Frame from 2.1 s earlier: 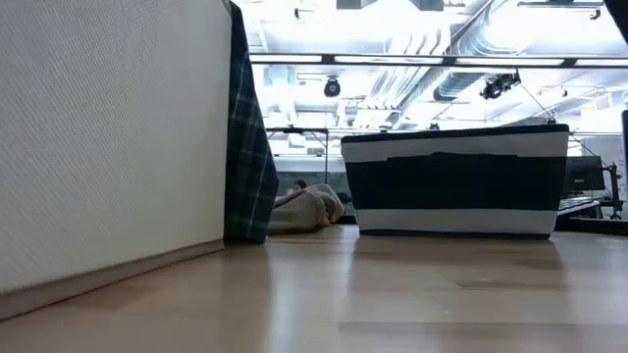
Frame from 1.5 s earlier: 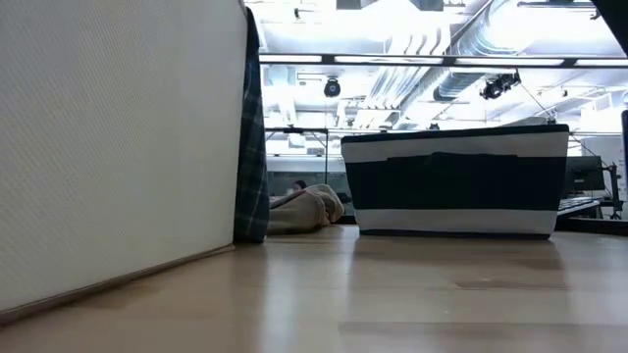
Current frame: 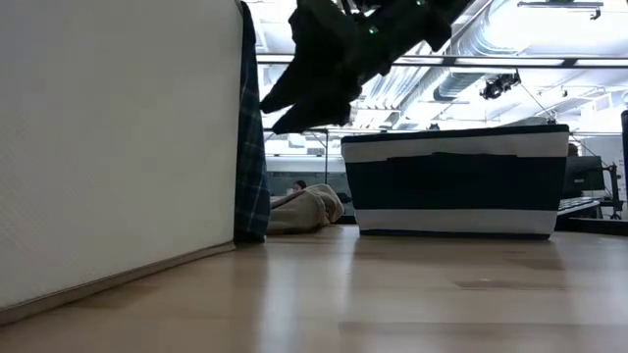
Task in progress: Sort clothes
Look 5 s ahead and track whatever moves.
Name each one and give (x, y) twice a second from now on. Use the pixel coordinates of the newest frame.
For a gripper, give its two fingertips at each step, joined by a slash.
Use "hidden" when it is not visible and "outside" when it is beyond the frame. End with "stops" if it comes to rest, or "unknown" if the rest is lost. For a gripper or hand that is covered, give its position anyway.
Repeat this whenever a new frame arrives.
dark plaid garment: (240, 127) (240, 127) (243, 127) (251, 20) (253, 12) (250, 14) (267, 20) hidden hidden hidden hidden
white fabric bin: (114, 143) (114, 143) (114, 143) (114, 143) (114, 143) (114, 143) (195, 155) (309, 172) (310, 172) (312, 175) (314, 176)
black robot gripper: (260, 108)/(273, 130) (252, 114)/(258, 127) (253, 115)/(255, 121) outside outside outside outside outside outside outside outside

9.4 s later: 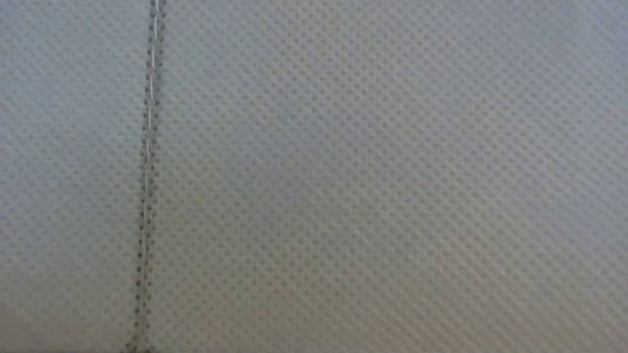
white fabric bin: (314, 176) (314, 176) (314, 176) (314, 176) (314, 176) (322, 176) (322, 176) (316, 176) (221, 175) (129, 174) (129, 174)
black robot gripper: outside outside outside outside outside outside outside outside outside (266, 84)/(275, 99) (275, 179)/(278, 189)

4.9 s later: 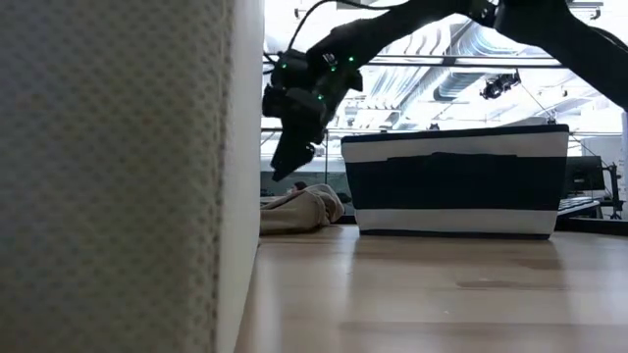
beige garment with lettering: (278, 213) (278, 213) (285, 178) (337, 148) (389, 118) (422, 105) (427, 117) (432, 129) stops
black robot gripper: (273, 167)/(275, 180) (286, 228)/(289, 222) (282, 114)/(286, 116) (346, 80)/(350, 82) (410, 47)/(415, 49) (454, 46)/(460, 48) (468, 96)/(474, 98) (482, 145)/(488, 147) (461, 73)/(469, 83) (440, 0)/(450, 20) (457, 11)/(472, 52)

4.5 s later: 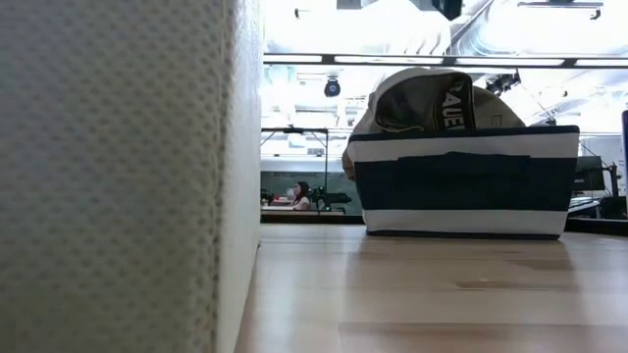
black robot gripper: (440, 0)/(450, 20) (457, 11)/(472, 52) (474, 22)/(493, 85) (491, 32)/(514, 118) (494, 56)/(515, 121) (496, 79)/(516, 124) (499, 102)/(517, 126) stops

